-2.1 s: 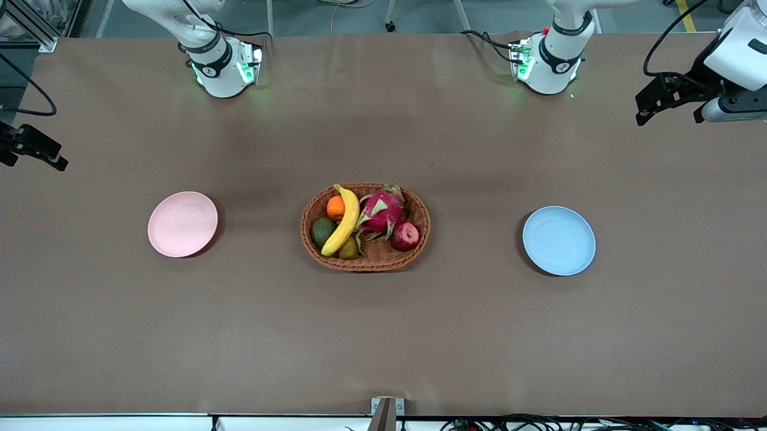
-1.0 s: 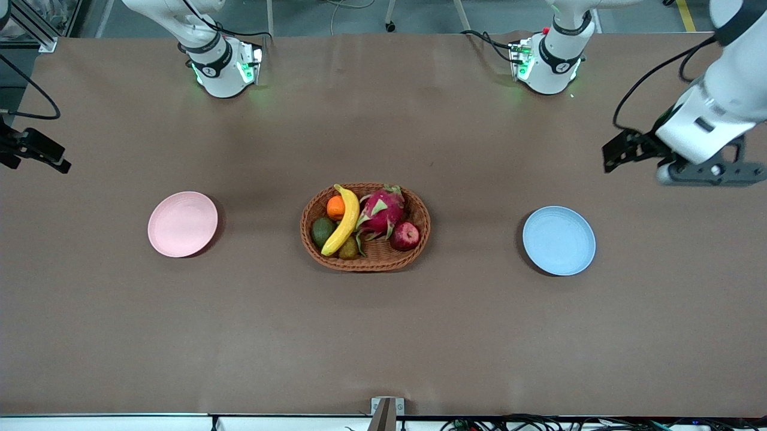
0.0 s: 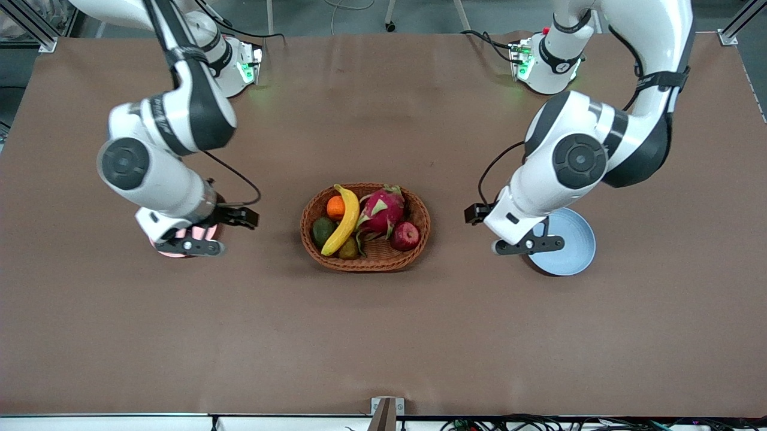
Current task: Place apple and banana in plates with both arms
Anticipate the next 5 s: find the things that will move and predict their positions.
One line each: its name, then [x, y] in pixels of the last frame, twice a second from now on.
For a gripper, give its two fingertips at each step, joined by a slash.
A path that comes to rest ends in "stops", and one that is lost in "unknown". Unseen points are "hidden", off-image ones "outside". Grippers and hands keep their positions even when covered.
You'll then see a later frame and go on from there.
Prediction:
red apple: [405, 236] [405, 236] [405, 236] [405, 236] [405, 236] [405, 236] [405, 237] [417, 237] [466, 239] [509, 242] hidden
robot's left gripper: [473, 222]/[512, 219] [433, 225]/[468, 215] [404, 236]/[433, 219] [391, 245]/[415, 224] [392, 246]/[416, 225] [392, 244]/[415, 224] [393, 243]/[412, 225] [392, 246]/[413, 228] [462, 249]/[485, 229] [508, 250]/[532, 232] [536, 244]/[562, 228]
robot's right gripper: [215, 222]/[252, 225] [262, 227]/[293, 236] [304, 231]/[327, 248] [324, 230]/[343, 246] [325, 224]/[345, 240] [325, 223]/[344, 239] [326, 224]/[344, 239] [328, 223]/[345, 238] [332, 223]/[347, 235] stops

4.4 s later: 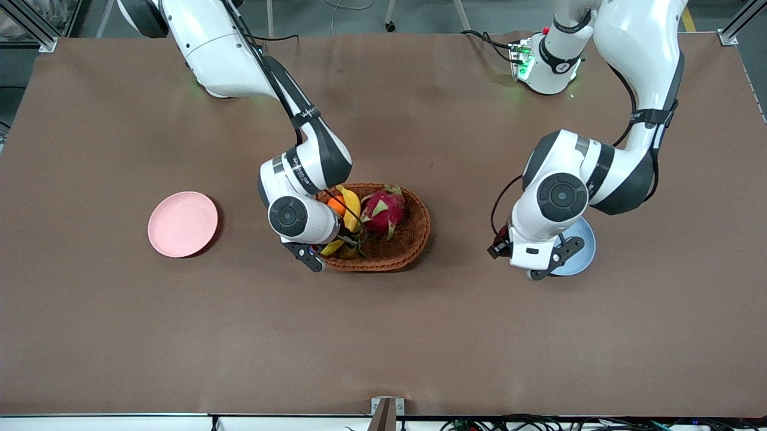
yellow banana: [344, 221] [346, 221] [347, 221] [317, 214] [238, 229] [184, 232] [172, 226] [173, 224] [174, 224] stops
red apple: [509, 242] hidden hidden hidden hidden hidden [584, 243] [583, 244] hidden [582, 244] [582, 244]
robot's left gripper: [500, 250]/[524, 232] [534, 245]/[560, 229] [546, 239]/[573, 224] [559, 244]/[586, 231] [555, 245]/[581, 232] [551, 247]/[582, 232] [547, 249]/[578, 234] [541, 249]/[573, 232] [538, 245]/[575, 231] [552, 238]/[594, 226] [556, 227]/[600, 218]
robot's right gripper: [335, 222]/[349, 233] [336, 223]/[349, 234] [339, 226]/[349, 234] [321, 214]/[333, 221] [221, 232]/[236, 236] [181, 230]/[196, 233] [163, 227]/[177, 228] [167, 222]/[181, 224] [168, 225]/[181, 227] [165, 224]/[184, 227] [150, 225]/[183, 230]

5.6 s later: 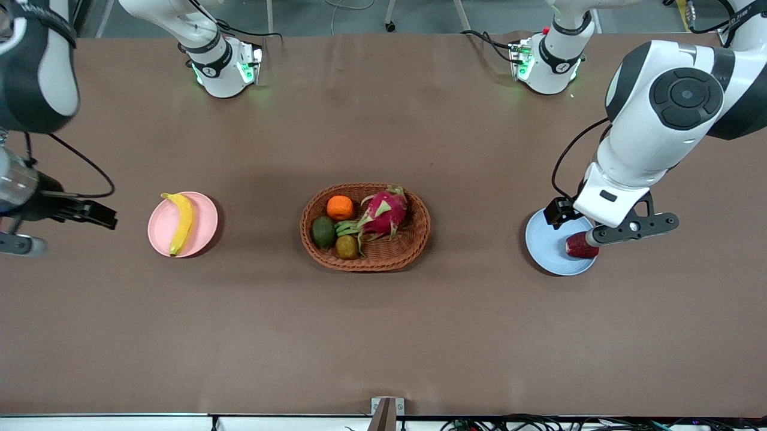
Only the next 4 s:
robot's left gripper: [556, 226]/[601, 217] [560, 220]/[607, 213] [568, 208]/[616, 201] [577, 204]/[627, 198] [586, 197]/[637, 190] [614, 170]/[666, 170] [614, 152]/[666, 155] [621, 137]/[673, 141] [625, 135]/[677, 139]
robot's right gripper: [67, 218]/[113, 224] [14, 217]/[64, 225] outside/[31, 208] outside/[50, 182] [7, 168]/[57, 172] [4, 168]/[54, 172] stops

